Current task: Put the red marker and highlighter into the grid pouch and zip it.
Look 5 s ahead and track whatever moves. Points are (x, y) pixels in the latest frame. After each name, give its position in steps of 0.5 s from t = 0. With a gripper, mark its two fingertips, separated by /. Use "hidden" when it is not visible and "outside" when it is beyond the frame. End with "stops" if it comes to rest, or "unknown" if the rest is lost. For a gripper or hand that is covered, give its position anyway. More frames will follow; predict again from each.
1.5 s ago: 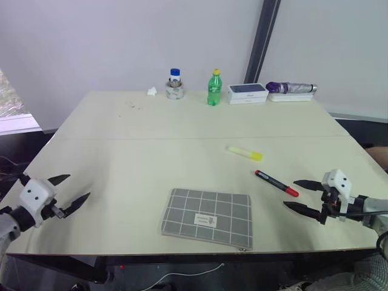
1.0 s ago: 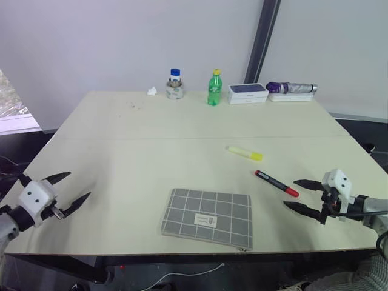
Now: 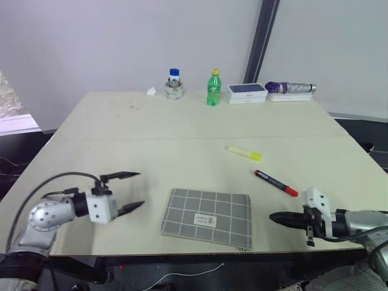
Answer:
gray grid zipper pouch: (208, 218) (212, 217) (216, 215) (216, 218) (216, 218) (218, 218) (216, 218) (213, 216) (200, 196) (184, 171) (184, 170)
left gripper: (141, 173)/(145, 201) (159, 186)/(158, 212) (178, 199)/(172, 223) (175, 206)/(167, 229) (175, 212)/(167, 233) (184, 210)/(176, 232) (188, 213)/(181, 234) (190, 220)/(183, 232) (177, 205)/(175, 210) (164, 182)/(163, 187) (163, 179)/(162, 185)
right gripper: (270, 215)/(269, 218) (261, 213)/(261, 216) (253, 212)/(253, 215) (256, 212)/(256, 215) (270, 215)/(269, 217) (260, 216)/(260, 219) (256, 212)/(257, 215) (253, 210)/(254, 213) (245, 190)/(240, 200) (236, 164)/(225, 184) (226, 165)/(210, 176)

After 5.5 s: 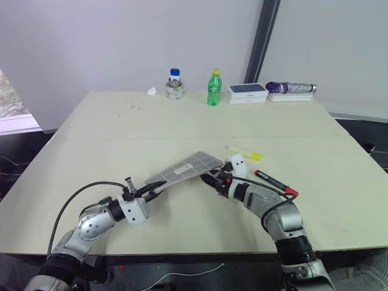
gray grid zipper pouch: (186, 170) (184, 170) (191, 171) (194, 170) (187, 166) (185, 165) (183, 164) stops
yellow highlighter: (244, 153) (244, 153) (244, 153) (244, 153) (244, 153) (244, 153) (244, 153) (246, 154) (247, 155) (243, 151) (233, 176)
left gripper: (167, 181)/(166, 186) (164, 178)/(164, 183) (173, 176)/(173, 181) (176, 176)/(175, 182) (171, 173)/(171, 179) (169, 172)/(169, 178) (167, 171)/(167, 178) (168, 172)/(168, 178) (170, 172)/(169, 178) (170, 170)/(169, 176) (169, 169)/(168, 175)
right gripper: (204, 172)/(200, 176) (193, 179)/(191, 182) (175, 188)/(174, 190) (177, 191)/(176, 199) (213, 181)/(210, 210) (249, 175)/(238, 196) (284, 169)/(266, 181) (271, 163)/(255, 172) (253, 152)/(240, 159) (250, 152)/(243, 157) (244, 179)/(236, 187)

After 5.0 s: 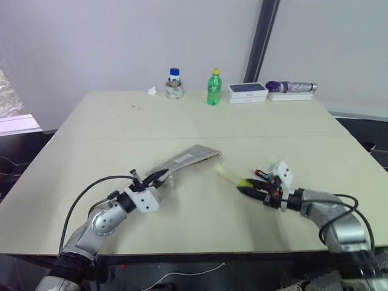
gray grid zipper pouch: (184, 162) (186, 160) (190, 168) (192, 173) (196, 174) (191, 171) (190, 168) (190, 168) (190, 168) (190, 169) (192, 174)
yellow highlighter: (233, 176) (224, 167) (218, 173) (204, 177) (201, 174) hidden hidden hidden hidden hidden hidden
black marker with red cap: (277, 183) hidden hidden hidden hidden hidden (269, 183) (250, 183) (231, 184) (214, 176) (196, 179)
left gripper: (169, 169)/(168, 175) (171, 168)/(171, 175) (176, 175)/(174, 182) (179, 184)/(176, 190) (176, 182)/(174, 188) (173, 178)/(172, 184) (173, 176)/(172, 182) (174, 175)/(172, 182) (174, 175)/(173, 181) (175, 178)/(174, 184) (180, 182)/(178, 187)
right gripper: (244, 179)/(236, 187) (235, 170)/(227, 177) (228, 173)/(222, 182) (210, 172)/(208, 188) (216, 169)/(214, 199) (249, 174)/(238, 196) (273, 173)/(253, 184) (257, 179)/(244, 188) (241, 186)/(236, 193) (224, 178)/(221, 184) (201, 174)/(198, 184)

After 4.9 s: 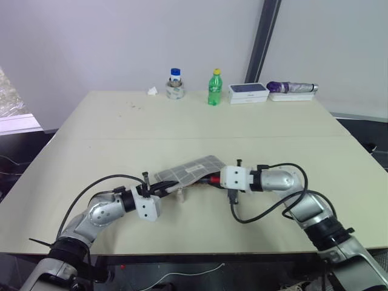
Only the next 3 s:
gray grid zipper pouch: (191, 173) (195, 178) (205, 172) (209, 169) (208, 169) (202, 173) (196, 176)
left gripper: (179, 182)/(176, 187) (185, 182)/(182, 187) (186, 176)/(184, 182) (194, 173)/(192, 179) (193, 174)/(191, 180) (176, 176)/(180, 191) (159, 177)/(170, 202)
right gripper: (199, 176)/(198, 181) (206, 166)/(198, 193) (222, 155)/(216, 186) (196, 186)/(184, 202) (193, 189)/(190, 192) (222, 180)/(216, 192) (251, 172)/(241, 192)

